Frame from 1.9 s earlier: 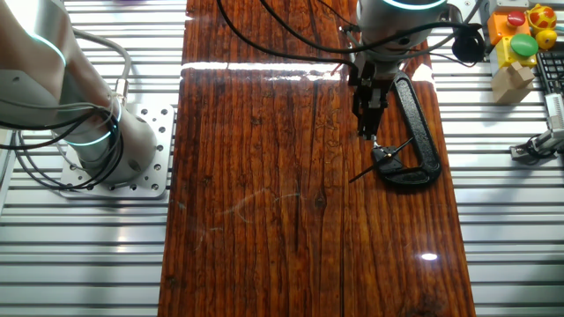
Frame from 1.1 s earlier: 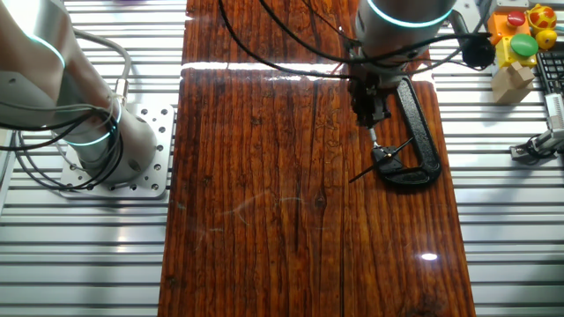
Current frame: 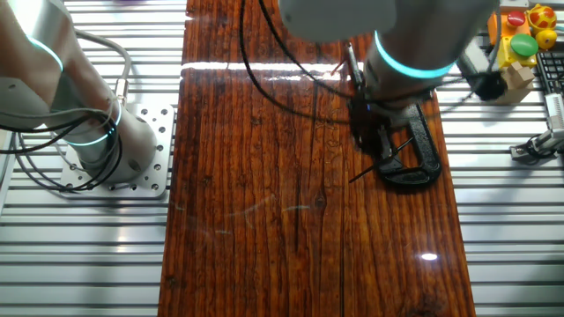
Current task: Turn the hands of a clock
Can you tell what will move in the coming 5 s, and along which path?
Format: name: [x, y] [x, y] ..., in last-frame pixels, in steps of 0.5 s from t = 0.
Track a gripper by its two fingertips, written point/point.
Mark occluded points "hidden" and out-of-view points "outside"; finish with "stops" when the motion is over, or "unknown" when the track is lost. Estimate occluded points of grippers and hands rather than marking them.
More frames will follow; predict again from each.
gripper: [360, 153]/[360, 153] [361, 172]/[361, 172] [368, 180]/[368, 180] [366, 180]/[366, 180] [367, 180]/[367, 180] [368, 181]/[368, 181] [366, 184]/[366, 184] [365, 191]/[365, 191] [365, 192]/[365, 192] [361, 193]/[361, 193] [359, 187]/[359, 187]

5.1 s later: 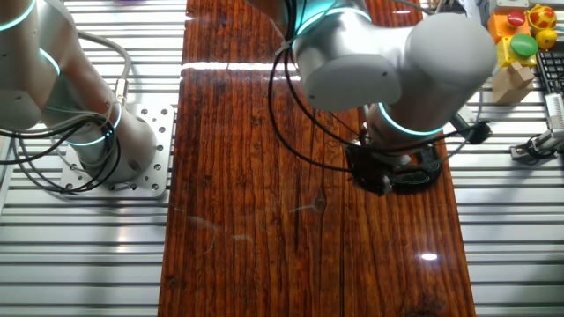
long black clock hand: [368, 168] [366, 163] [364, 158] [364, 154] [365, 151] [368, 144] [369, 142] [371, 140] [373, 138] [375, 136] [377, 135]
gripper: [357, 185]/[357, 185] [352, 175]/[352, 175] [350, 168]/[350, 168] [349, 163]/[349, 163] [349, 158]/[349, 158] [350, 149]/[350, 149] [355, 147]/[355, 147] [359, 144]/[359, 144] [364, 141]/[364, 141] [369, 139]/[369, 139] [373, 138]/[373, 138]

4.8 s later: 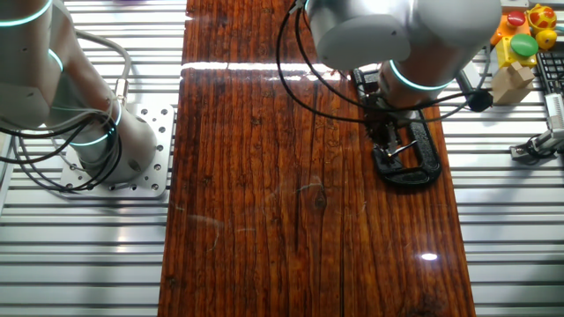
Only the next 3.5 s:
gripper: [371, 139]/[371, 139] [374, 137]/[374, 137] [377, 136]/[377, 136] [377, 134]/[377, 134] [371, 128]/[371, 128] [362, 119]/[362, 119] [345, 116]/[345, 116] [338, 108]/[338, 108]

